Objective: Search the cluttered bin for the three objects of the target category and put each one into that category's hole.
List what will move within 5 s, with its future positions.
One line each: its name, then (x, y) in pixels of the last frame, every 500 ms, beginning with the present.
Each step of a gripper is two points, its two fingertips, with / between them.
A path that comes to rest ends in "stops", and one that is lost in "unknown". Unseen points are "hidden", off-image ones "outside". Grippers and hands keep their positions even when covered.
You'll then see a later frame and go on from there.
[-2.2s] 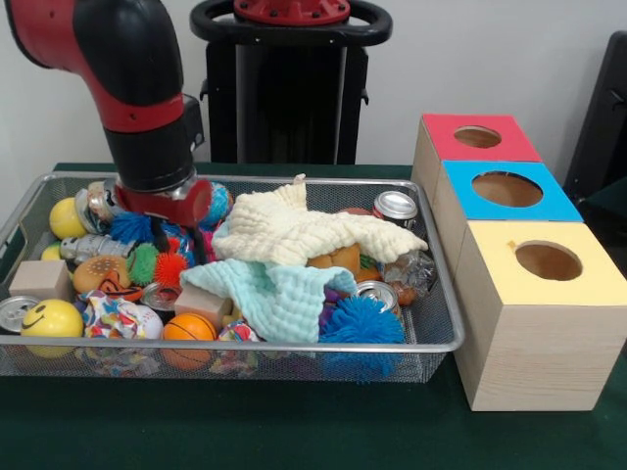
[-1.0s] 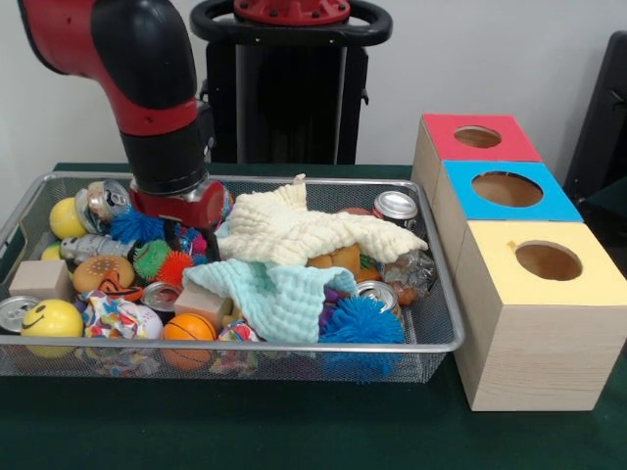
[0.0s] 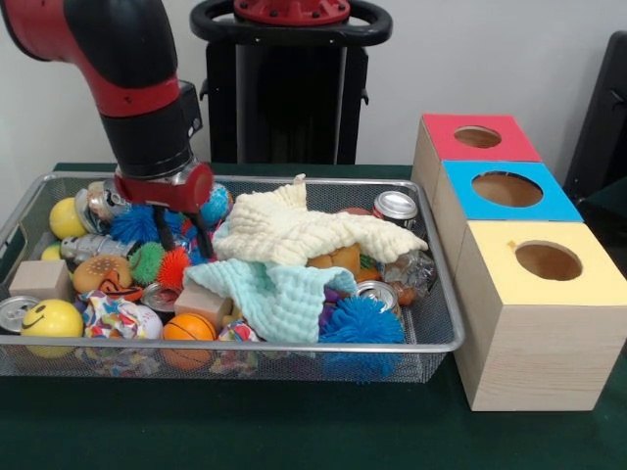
clear crushed plastic bottle: (174, 238) (174, 238) (174, 238) (174, 238) (174, 238) (174, 238) (174, 238) (170, 239) (166, 239) stops
gripper: (203, 259)/(174, 254) (199, 246)/(170, 242) (232, 258)/(203, 255) (245, 266)/(216, 263) (213, 244)/(185, 241) (212, 230)/(185, 228) (252, 248)/(223, 247) (225, 253)/(197, 252) (216, 246)/(187, 246) (209, 239)/(180, 239) (202, 229)/(173, 229)

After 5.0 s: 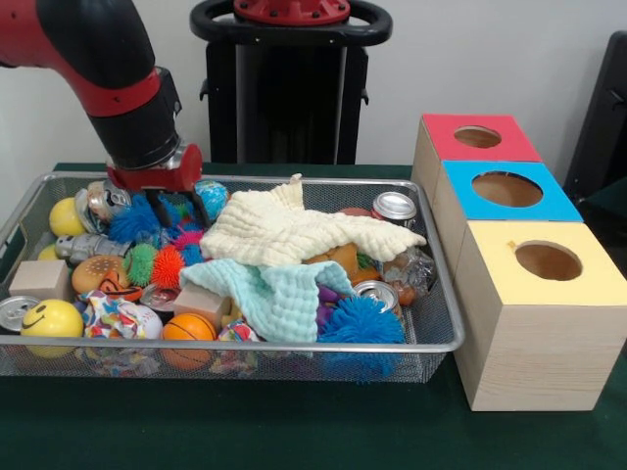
clear crushed plastic bottle: (162, 239) (155, 240) (153, 241) (153, 243) (153, 243) (153, 244) (150, 249) (144, 255) stops
toy hamburger: (102, 276) (102, 276) (102, 276) (102, 276) (102, 276) (100, 276) (96, 280) (91, 287) stops
gripper: (202, 229)/(173, 229) (184, 230)/(154, 229) (174, 233)/(144, 231) (171, 249)/(141, 248) (172, 258)/(141, 256) (172, 258)/(141, 257) (172, 269)/(141, 266) (163, 283)/(131, 281) (160, 292)/(128, 289) stops

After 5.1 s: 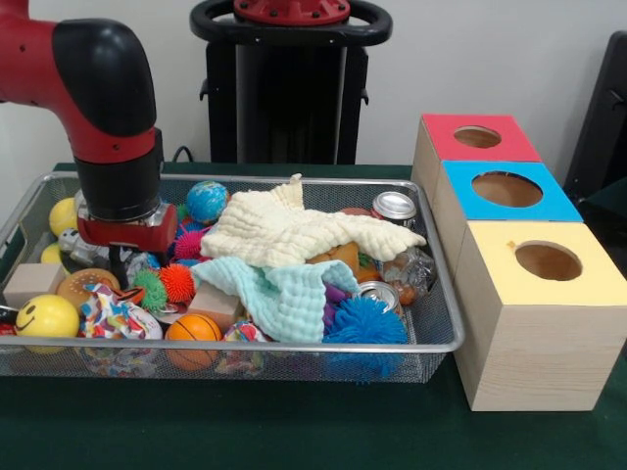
clear crushed plastic bottle: (143, 257) (143, 257) (142, 256) (140, 256) (148, 252) (160, 248) (167, 245) (170, 241) (170, 241) (168, 245) (167, 246)
gripper: (158, 293)/(125, 290) (157, 293)/(126, 290) (157, 292)/(127, 290) (155, 289)/(126, 286) (152, 285)/(132, 282) (150, 281)/(148, 281) (156, 275)/(156, 275) (158, 264)/(158, 264) (158, 245)/(158, 245) (170, 237)/(170, 237) (193, 233)/(193, 233)

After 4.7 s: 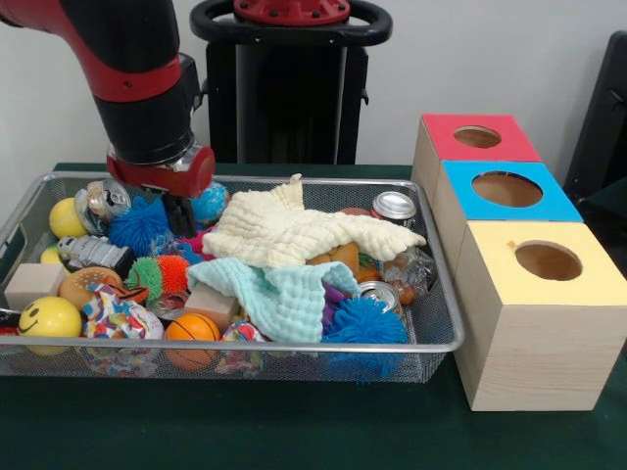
clear crushed plastic bottle: (167, 246) (167, 246) (167, 246) (167, 246) (166, 246) (165, 247) (148, 250) (136, 253) (134, 253) (129, 255) (122, 255)
cream quilted cloth: (297, 229) (297, 229) (297, 229) (297, 229) (297, 229) (297, 229) (289, 230) (284, 231) stops
gripper: (180, 235)/(180, 235) (201, 231)/(201, 231) (206, 227)/(206, 227) (208, 223)/(187, 217) (211, 220)/(185, 212) (213, 225)/(187, 217) (192, 270)/(165, 262) (188, 276)/(161, 268) (185, 263)/(158, 255) (148, 247)/(119, 238) (131, 250)/(98, 239)

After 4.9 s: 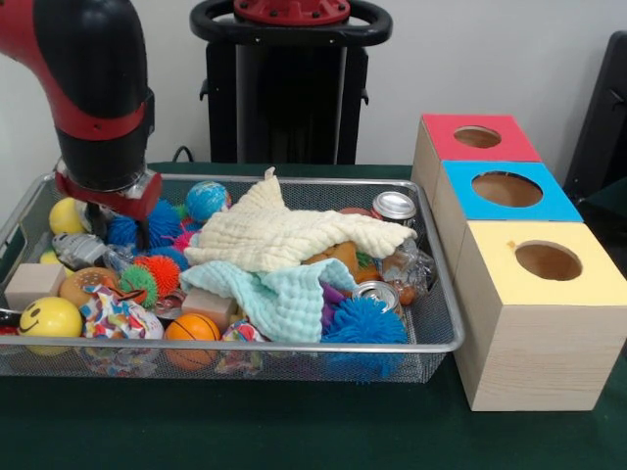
clear crushed plastic bottle: (122, 256) (125, 254) (120, 251) (115, 248) (111, 246) (126, 243) (147, 235) (161, 226) (165, 226) (165, 229) (175, 228)
toy hamburger: (90, 288) (90, 288) (91, 285) (91, 282) (92, 281) (102, 281) (115, 279) stops
gripper: (133, 245)/(100, 235) (137, 279)/(102, 269) (127, 282)/(93, 272) (120, 278)/(88, 268) (120, 277)/(89, 267) (131, 276)/(100, 266) (154, 271)/(122, 261) (176, 249)/(147, 240) (176, 245)/(149, 237) (172, 257)/(150, 250) (171, 261)/(165, 259)

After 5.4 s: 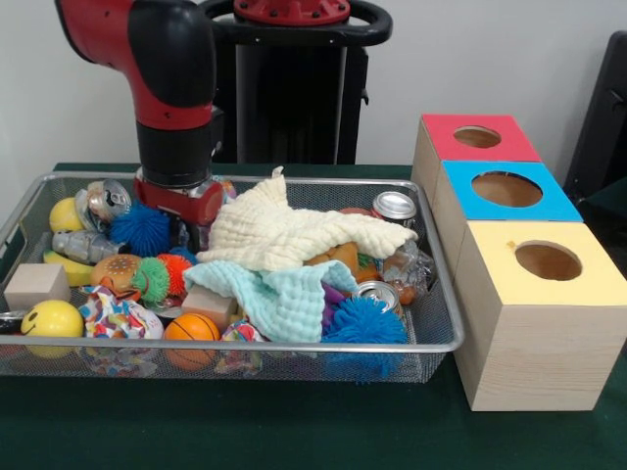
clear crushed plastic bottle: (187, 226) (199, 218) (211, 204) (219, 193) (211, 188) (196, 180) (196, 179) (216, 182) (236, 182) (263, 183) (298, 193)
blue globe ball: (216, 197) (221, 190) (231, 180) (239, 171) (232, 174) (210, 200) stops
gripper: (183, 261)/(178, 259) (193, 249)/(188, 247) (206, 232)/(200, 230) (210, 223)/(204, 221) (201, 215)/(196, 213) (182, 205)/(177, 203) (173, 201)/(168, 198) (194, 204)/(189, 201) (210, 202)/(205, 198) (231, 199)/(226, 195) (262, 207)/(258, 202)

